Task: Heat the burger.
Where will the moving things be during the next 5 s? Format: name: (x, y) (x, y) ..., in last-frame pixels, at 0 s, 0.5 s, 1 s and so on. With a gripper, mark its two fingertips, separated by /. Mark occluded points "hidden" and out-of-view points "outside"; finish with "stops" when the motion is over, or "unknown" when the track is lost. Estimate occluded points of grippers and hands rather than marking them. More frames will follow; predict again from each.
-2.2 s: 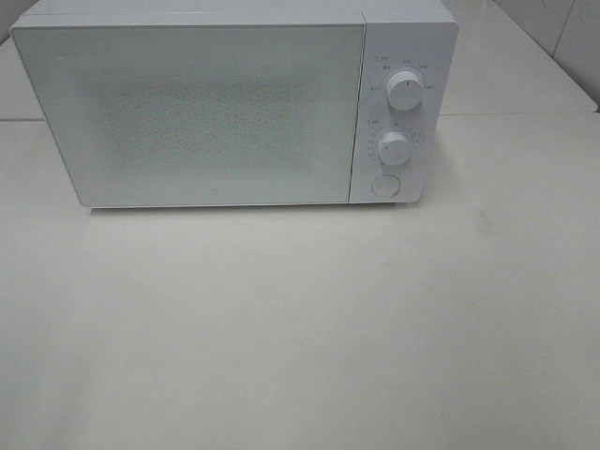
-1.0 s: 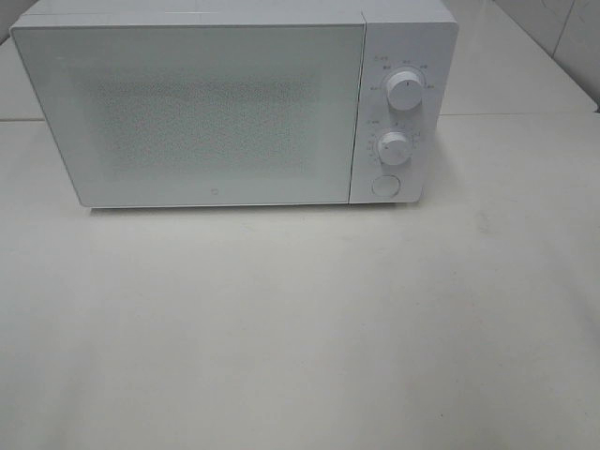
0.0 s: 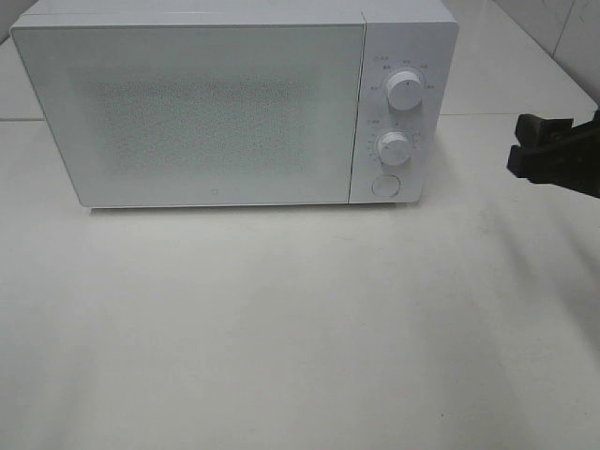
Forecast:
white microwave door: (200, 114) (200, 114) (200, 114) (200, 114) (200, 114) (200, 114) (200, 114) (200, 114) (200, 114) (195, 135) (157, 188)
right gripper: (521, 119)/(532, 119) (448, 172)/(457, 173) (432, 192)/(438, 199) (426, 200)/(430, 210) (431, 195)/(435, 204) (410, 193)/(413, 202) (381, 185)/(383, 195) (378, 181)/(380, 190) stops

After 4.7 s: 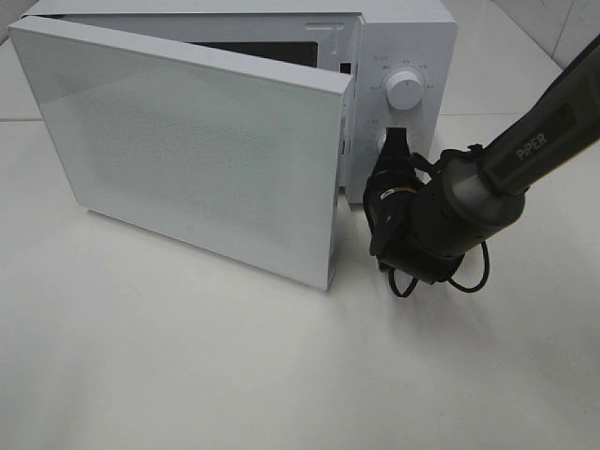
white microwave door: (191, 148) (132, 203) (87, 229) (78, 234) stops
right gripper: (378, 179)/(380, 188) (378, 178)/(380, 187) (380, 180)/(382, 189) (373, 198)/(377, 206) (351, 231)/(359, 234) (346, 255)/(356, 251) (378, 239)/(382, 230) (382, 215)/(386, 205) (363, 206)/(368, 197) (320, 192)/(324, 171) (268, 182)/(270, 133)

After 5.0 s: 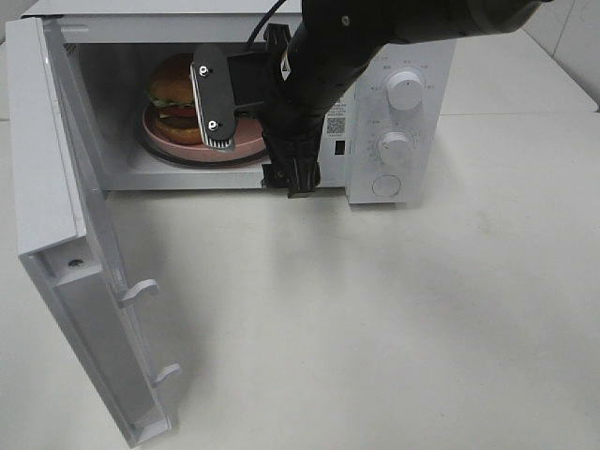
pink plate: (217, 119) (217, 119) (217, 119) (217, 119) (217, 119) (217, 119) (217, 119) (219, 119) (220, 119) (226, 120) (232, 129)
burger: (190, 98) (190, 98) (190, 98) (190, 98) (190, 98) (190, 98) (190, 98) (191, 99) (191, 100) (197, 102) (202, 112)
right gripper: (268, 182)/(270, 133) (248, 190)/(250, 128) (237, 194)/(240, 130) (241, 190)/(243, 128) (230, 176)/(232, 117) (219, 181)/(222, 122) (210, 182)/(214, 127) (208, 172)/(211, 135) (209, 161)/(210, 148) (217, 162)/(218, 149) (231, 174)/(232, 161)

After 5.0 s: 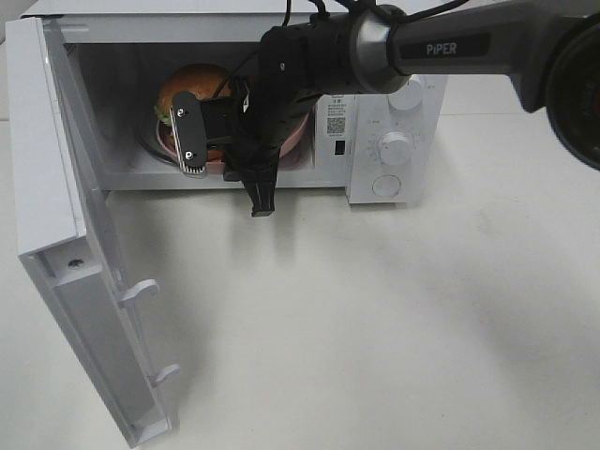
pink plate: (232, 129) (229, 132) (229, 137) (230, 142) (246, 151) (278, 163) (315, 174) (371, 195) (448, 206) (535, 196) (598, 193)
burger: (202, 112) (198, 115) (197, 120) (197, 123) (214, 131) (248, 141) (284, 150) (337, 167) (408, 175) (508, 159) (594, 155)
right gripper: (231, 174)/(232, 161) (230, 180)/(231, 166) (234, 187)/(235, 174) (245, 195)/(245, 181) (266, 205)/(266, 190) (302, 219)/(302, 204) (343, 236)/(343, 219) (395, 275)/(395, 256) (465, 292)/(467, 272) (557, 272)/(560, 254) (583, 264)/(590, 247)

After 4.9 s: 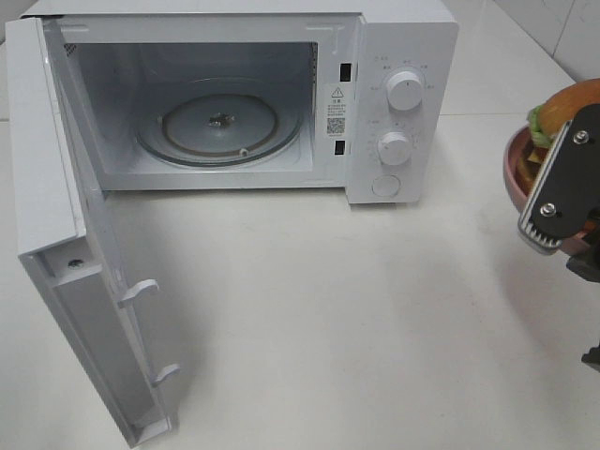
pink plate: (598, 188) (598, 216) hidden (598, 333) (598, 344) (598, 337) stops
burger: (592, 148) (598, 183) hidden hidden (598, 292) hidden hidden hidden hidden (598, 294) (598, 294)
right gripper: (581, 264)/(589, 247) (591, 262)/(596, 247) (584, 291)/(588, 275) (570, 344)/(574, 329) (568, 352)/(572, 336) (568, 356)/(579, 332) (549, 368)/(585, 313) (547, 347)/(594, 288) (587, 331)/(598, 273) outside outside

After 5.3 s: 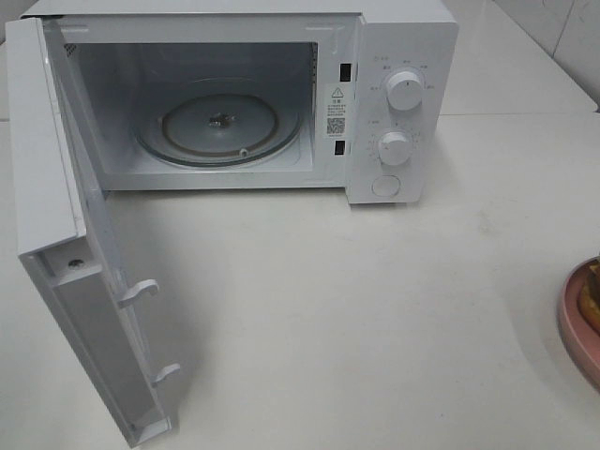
white microwave door: (78, 234) (78, 234) (78, 234) (78, 234) (78, 234) (78, 234) (78, 234) (78, 234) (78, 234) (78, 234) (103, 224)
left gripper: outside outside outside outside outside outside outside outside outside (3, 150)/(1, 209) (41, 158)/(42, 218)

